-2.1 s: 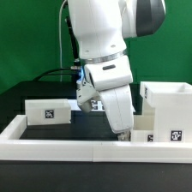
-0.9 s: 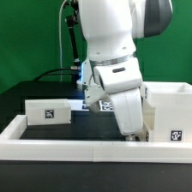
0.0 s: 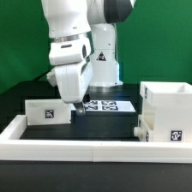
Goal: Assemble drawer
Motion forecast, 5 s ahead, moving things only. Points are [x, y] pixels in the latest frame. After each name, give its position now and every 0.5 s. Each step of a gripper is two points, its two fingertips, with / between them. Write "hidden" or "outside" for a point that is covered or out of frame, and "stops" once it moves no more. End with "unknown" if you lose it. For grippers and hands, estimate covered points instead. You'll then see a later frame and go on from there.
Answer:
white drawer with knob: [48, 112] [48, 112] [48, 112] [48, 112] [48, 112] [48, 112] [48, 112] [48, 112] [53, 111] [68, 108] [80, 103]
gripper: [81, 114]/[85, 103] [79, 113]/[85, 102] [65, 108]/[80, 99] [57, 102]/[79, 95] [54, 101]/[79, 95] [47, 104]/[72, 102] [52, 113]/[75, 109] [55, 115]/[74, 112] [64, 113]/[66, 113] [84, 109]/[85, 109] [94, 103]/[95, 102]

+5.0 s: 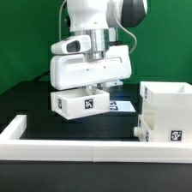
white drawer with knob: [80, 103] [85, 106] [92, 108] [101, 108] [107, 110] [121, 112] [121, 113] [122, 113] [123, 113] [125, 112] [127, 113]
gripper: [94, 103]/[95, 102] [90, 105]/[92, 105] [90, 106]/[91, 106] [93, 108]/[93, 107] [96, 108]/[96, 108] [108, 110]/[107, 109] [108, 111]/[108, 110] [108, 110]/[108, 109] [109, 109]/[108, 109] [110, 110]/[109, 109] [113, 110]/[113, 109]

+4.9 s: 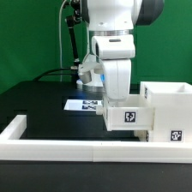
white drawer with knob: [127, 112] [129, 113] [129, 113] [129, 113] [131, 113] [134, 113] [136, 113] stops
gripper: [112, 110]/[112, 109] [115, 110]/[114, 109] [115, 110]/[114, 110] [114, 111]/[114, 110] [115, 111]/[115, 110] [119, 112]/[119, 111] [122, 112]/[121, 111] [123, 113]/[120, 109] [127, 105]/[122, 98] [116, 97]/[111, 89] [111, 101]/[107, 93]

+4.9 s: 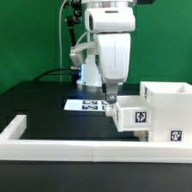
white drawer with knob: [137, 113] [137, 113] [138, 113] [144, 113] [152, 113] [161, 113] [163, 113] [164, 113] [166, 113] stops
gripper: [112, 101]/[107, 93] [108, 105]/[103, 96] [101, 117]/[98, 106] [115, 121]/[111, 109] [137, 121]/[132, 108] [134, 122]/[129, 109] [136, 122]/[131, 109] [140, 121]/[133, 108] [140, 122]/[134, 109] [102, 126]/[100, 112] [102, 126]/[100, 112]

